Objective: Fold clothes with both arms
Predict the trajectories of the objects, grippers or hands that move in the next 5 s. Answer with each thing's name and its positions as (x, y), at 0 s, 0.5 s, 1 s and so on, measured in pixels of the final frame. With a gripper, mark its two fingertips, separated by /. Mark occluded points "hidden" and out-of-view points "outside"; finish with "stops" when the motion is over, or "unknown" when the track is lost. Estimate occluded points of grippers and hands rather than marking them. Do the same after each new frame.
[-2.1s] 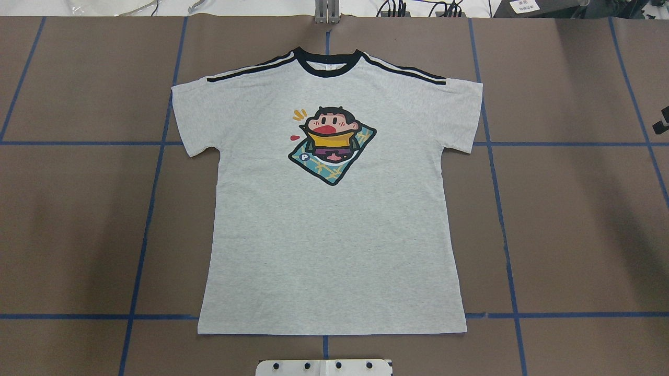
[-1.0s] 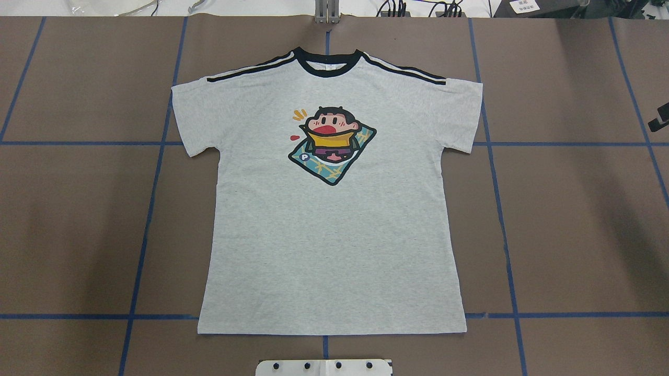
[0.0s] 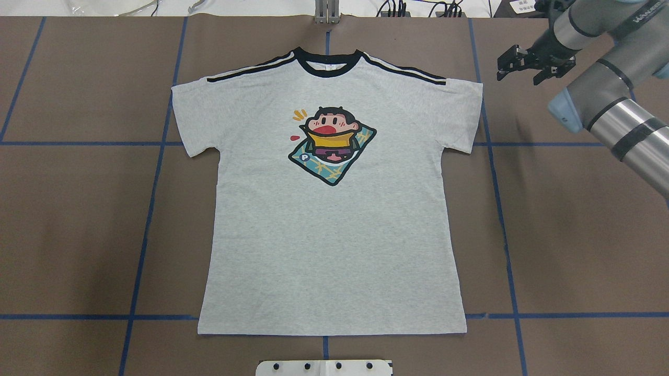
robot's left gripper: outside outside outside outside outside outside outside outside outside outside outside/(23, 96)
robot's right gripper: (500, 78)/(533, 82) (475, 70)/(505, 82) (464, 79)/(492, 90) (467, 82)/(490, 92) (467, 82)/(483, 89) (470, 81)/(472, 82) (446, 83)/(446, 83) (384, 78)/(385, 78) (368, 80)/(368, 80) (369, 77)/(373, 79) (361, 68)/(387, 88)

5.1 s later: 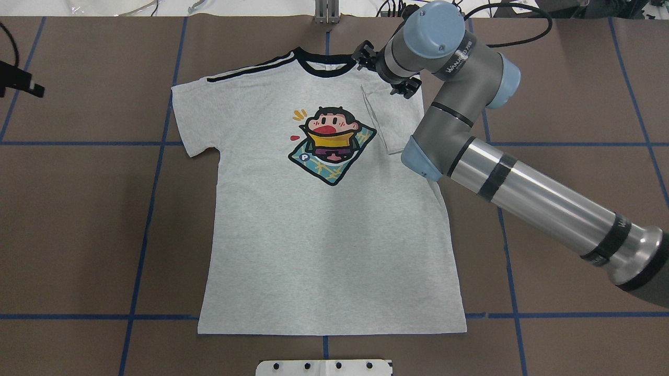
robot's left gripper: (8, 94)/(43, 94) (112, 103)/(143, 96) (139, 104)/(168, 96) (152, 100)/(180, 94) (165, 98)/(191, 92) (171, 101)/(188, 98) (174, 98)/(187, 95) (186, 92)/(187, 91) (220, 78)/(221, 78) (267, 92)/(268, 92) (270, 82)/(271, 82)
robot's right gripper: (364, 70)/(392, 91) (388, 89)/(419, 112) (392, 90)/(424, 114) (393, 92)/(424, 115) (393, 95)/(424, 117) (392, 97)/(423, 120) (390, 102)/(421, 124) (391, 106)/(422, 127) (392, 108)/(423, 130) (397, 112)/(428, 133) (397, 112)/(428, 133)

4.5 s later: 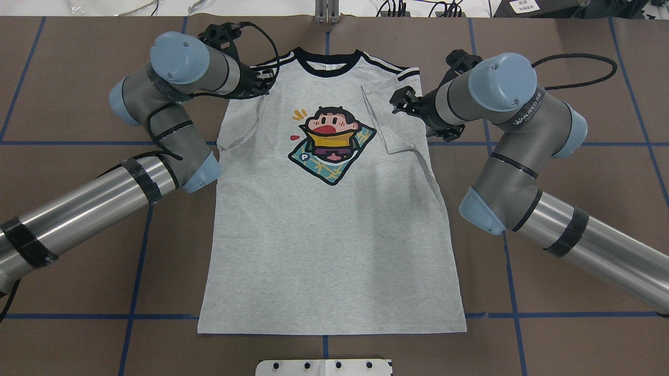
robot's left gripper: (267, 92)/(268, 92) (270, 82)/(271, 82) (264, 80)/(282, 73) (238, 108)/(269, 94) (227, 122)/(258, 109) (227, 125)/(258, 111) (227, 125)/(258, 111) (226, 125)/(257, 112) (225, 126)/(256, 113) (223, 128)/(254, 115) (214, 162)/(245, 147)
robot's right gripper: (397, 112)/(428, 133) (397, 112)/(428, 133) (400, 113)/(431, 134) (420, 173)/(452, 194) (421, 252)/(455, 275) (424, 299)/(457, 326) (437, 308)/(467, 335) (446, 316)/(475, 342) (452, 321)/(468, 336) (460, 327)/(461, 328) (462, 337)/(463, 338)

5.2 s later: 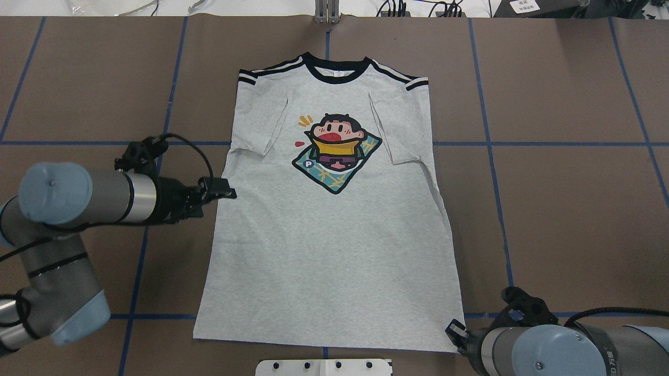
grey printed T-shirt: (331, 207) (338, 217) (339, 218) (339, 218) (339, 218) (340, 217) (342, 206) (341, 171) (340, 148) (338, 137) (335, 133)
robot's left gripper: (206, 211)/(236, 194) (195, 302)/(228, 280) (194, 338)/(228, 316) (198, 349)/(226, 332) (205, 348)/(221, 338) (216, 346)/(217, 346) (231, 287)/(232, 286) (249, 171)/(250, 171) (231, 113)/(232, 113) (231, 88)/(231, 88) (230, 82)/(231, 82)
robot's right gripper: (463, 349)/(464, 350) (475, 364)/(476, 365) (474, 364)/(475, 365) (472, 363)/(473, 364) (472, 363)/(472, 364) (470, 362)/(471, 363) (469, 300)/(469, 301) (450, 198)/(451, 199) (445, 125)/(446, 126) (440, 92)/(440, 93) (438, 90)/(439, 90)

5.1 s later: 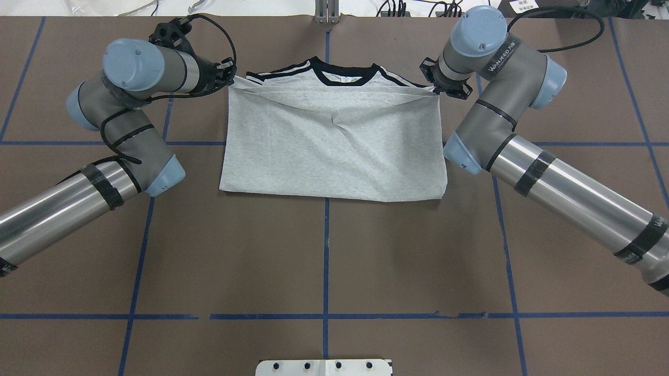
grey printed T-shirt: (334, 133) (334, 131) (333, 131) (333, 131) (333, 131) (333, 131) (340, 140) (367, 181) (390, 245) (395, 264) (395, 264)
robot's left gripper: (231, 82)/(232, 81) (233, 81)/(233, 81) (220, 87)/(233, 80) (209, 88)/(234, 74) (210, 88)/(235, 74) (208, 90)/(233, 76) (207, 91)/(233, 77) (215, 89)/(240, 75) (226, 130)/(251, 112) (236, 203)/(263, 180) (258, 250)/(285, 226)
robot's right gripper: (439, 91)/(439, 91) (442, 92)/(442, 92) (428, 75)/(441, 86) (430, 123)/(458, 151) (433, 170)/(459, 198) (423, 177)/(443, 199) (430, 188)/(431, 190) (448, 236)/(449, 237) (455, 372)/(458, 374) (444, 368)/outside (433, 281)/(473, 316)

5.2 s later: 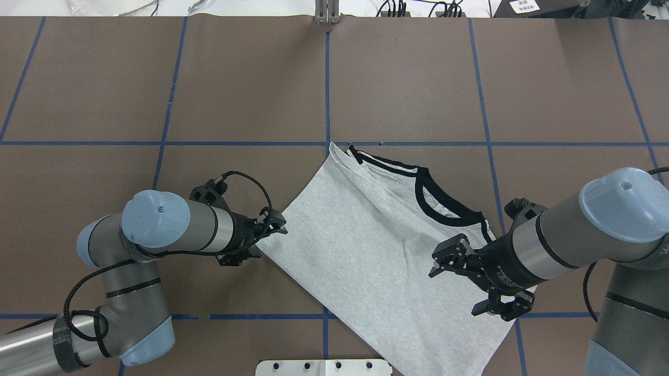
grey printed T-shirt: (395, 264) (395, 264) (396, 264) (395, 262) (379, 247) (355, 215) (344, 192) (339, 180) stops
robot's left gripper: (260, 253)/(286, 230) (261, 249)/(282, 231) (269, 238)/(271, 236) (267, 233)/(268, 232) (258, 199)/(259, 199) (259, 126)/(260, 125) (276, 76)/(277, 75) (281, 67)/(291, 60) (267, 79)/(288, 63) stops
robot's right gripper: (433, 276)/(472, 310) (432, 276)/(471, 310) (432, 276)/(471, 310) (432, 277)/(471, 311) (431, 278)/(470, 311) (429, 266)/(466, 300) (421, 244)/(455, 277) (402, 229)/(434, 260) (388, 237)/(415, 269) (386, 243)/(411, 275) (384, 242)/(408, 274)

